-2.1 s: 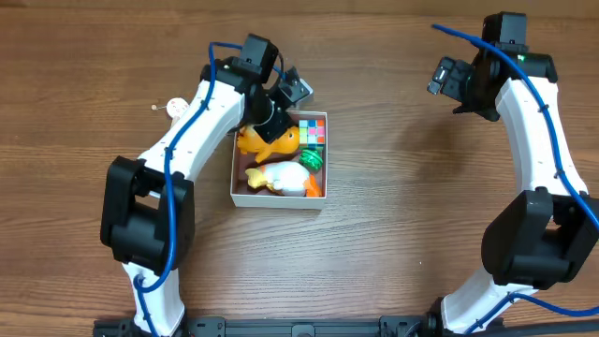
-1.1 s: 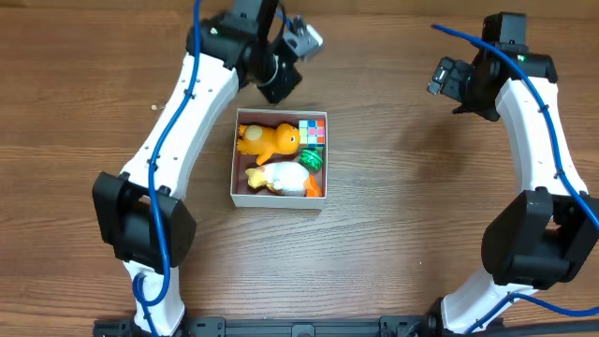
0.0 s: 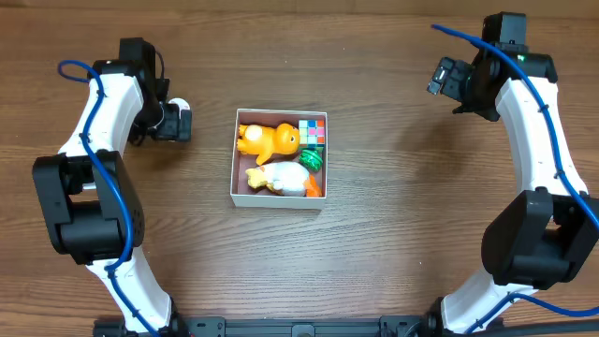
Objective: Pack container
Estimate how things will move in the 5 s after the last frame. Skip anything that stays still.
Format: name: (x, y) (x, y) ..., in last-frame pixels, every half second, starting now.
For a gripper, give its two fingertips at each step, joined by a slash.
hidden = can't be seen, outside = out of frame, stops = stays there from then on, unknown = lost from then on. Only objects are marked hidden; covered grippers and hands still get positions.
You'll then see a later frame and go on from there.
white rattle drum with wooden handle: (176, 115) (176, 115) (176, 115) (176, 115) (175, 114) (185, 87) (227, 104) (269, 120) (270, 124) stops
left gripper: (150, 137)/(187, 139) (152, 131)/(189, 132) (157, 128)/(198, 129) (167, 127)/(187, 128) (166, 124)/(186, 125) (177, 94)/(195, 97) (223, 103)/(235, 112) (268, 113)/(275, 126) (175, 74)/(203, 90) (143, 54)/(179, 71) (167, 34)/(205, 52)

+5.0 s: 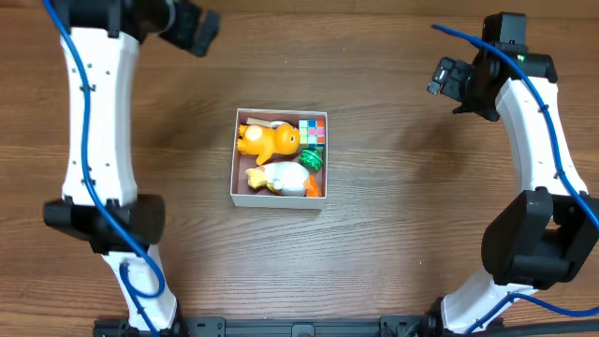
left gripper: (167, 34)/(205, 52) (186, 59)/(237, 71) (161, 148)/(217, 160) (143, 180)/(199, 184) stops
right gripper: (454, 111)/(471, 77) (454, 111)/(471, 77) (454, 111)/(471, 77) (454, 111)/(471, 77) (454, 111)/(471, 77) (454, 111)/(471, 77) (452, 81)/(478, 44) (449, 82)/(485, 54) (448, 119)/(489, 108) (447, 156)/(493, 161) (442, 170)/(488, 178)

